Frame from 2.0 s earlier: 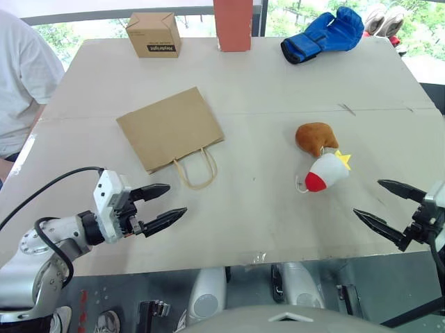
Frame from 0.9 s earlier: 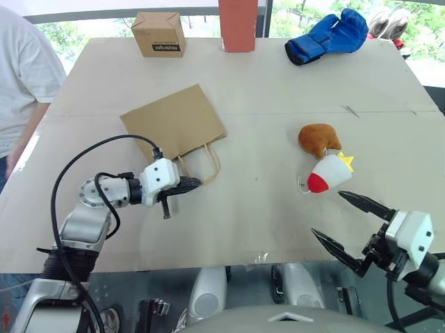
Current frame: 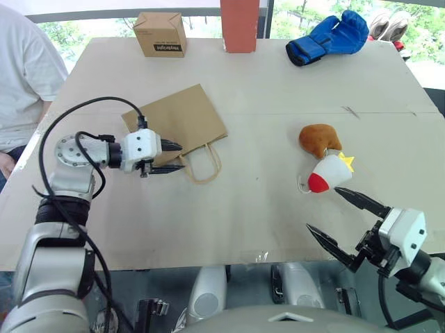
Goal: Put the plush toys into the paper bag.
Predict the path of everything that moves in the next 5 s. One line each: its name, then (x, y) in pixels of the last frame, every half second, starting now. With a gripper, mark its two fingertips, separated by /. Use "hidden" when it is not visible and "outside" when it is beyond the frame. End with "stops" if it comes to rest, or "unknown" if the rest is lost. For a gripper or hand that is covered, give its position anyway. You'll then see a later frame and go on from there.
brown paper bag: (175, 128) (175, 128) (175, 128) (173, 128) (191, 151) (194, 156) (202, 151) (207, 131) (207, 135) (211, 134) (212, 139)
white and red rocket plush: (330, 173) (330, 173) (330, 173) (328, 171) (325, 170) (325, 170) (321, 167) (322, 168) (322, 167) (316, 167) (269, 155)
brown drumstick plush: (318, 139) (318, 139) (318, 139) (316, 139) (314, 138) (313, 138) (309, 137) stops
left gripper: (183, 148)/(186, 166) (187, 141)/(187, 169) (186, 139)/(184, 171) (197, 148)/(196, 174) (232, 147)/(234, 149) (242, 136)/(243, 138) (236, 94)/(238, 96) (218, 79)/(220, 81) (219, 101)/(221, 103) (227, 97)/(229, 99) (236, 97)/(238, 100)
right gripper: (334, 188)/(306, 224) (334, 190)/(305, 225) (334, 189)/(305, 225) (333, 187)/(304, 223) (311, 179)/(294, 194) (253, 173)/(245, 185) (202, 163)/(200, 177) (216, 137)/(206, 150) (274, 136)/(255, 150) (309, 161)/(300, 173) (268, 152)/(261, 162)

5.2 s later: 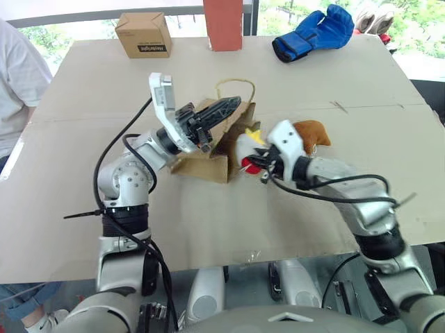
brown paper bag: (212, 141) (210, 146) (211, 151) (210, 149) (211, 149) (209, 148) (204, 145) (198, 146) (204, 144) (238, 136) (241, 134)
white and red rocket plush: (250, 150) hidden (227, 153) (222, 153) (226, 152) hidden hidden hidden hidden (256, 137) (254, 135)
brown drumstick plush: (308, 135) (308, 135) (310, 135) (309, 136) (269, 134) (236, 140) (226, 147) (219, 150) (218, 146) (243, 131) (244, 128)
left gripper: (240, 97)/(241, 100) (240, 107)/(242, 109) (232, 105)/(233, 108) (230, 100)/(232, 102) (241, 99)/(242, 102) (247, 105)/(248, 108) (229, 103)/(231, 106) (215, 97)/(216, 100) (208, 87)/(209, 89) (219, 89)/(220, 92) (195, 118)/(201, 128)
right gripper: (252, 149)/(245, 158) (227, 142)/(222, 153) (249, 139)/(238, 154) (305, 125)/(292, 139) (271, 127)/(264, 137) (233, 133)/(229, 148) (255, 139)/(246, 155) (273, 146)/(264, 154) (272, 125)/(271, 127) (297, 92)/(296, 95) (322, 118)/(308, 132)

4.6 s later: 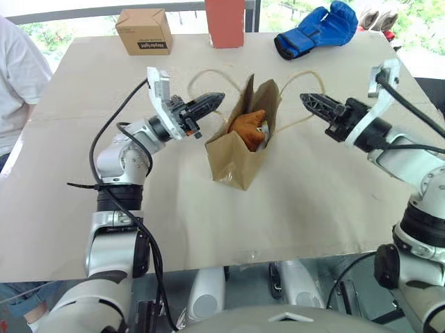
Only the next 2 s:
brown paper bag: (243, 135) (240, 133) (244, 127) (248, 120) (258, 123)
brown drumstick plush: (248, 129) (243, 128) (245, 118) (248, 109) hidden
left gripper: (224, 93)/(225, 96) (188, 124)/(195, 136) (204, 126)/(209, 134) (220, 127)/(222, 132) (223, 127)/(227, 129)
right gripper: (301, 94)/(300, 96) (327, 124)/(310, 141) (305, 138)/(293, 151) (283, 152)/(275, 162) (292, 165)/(282, 180)

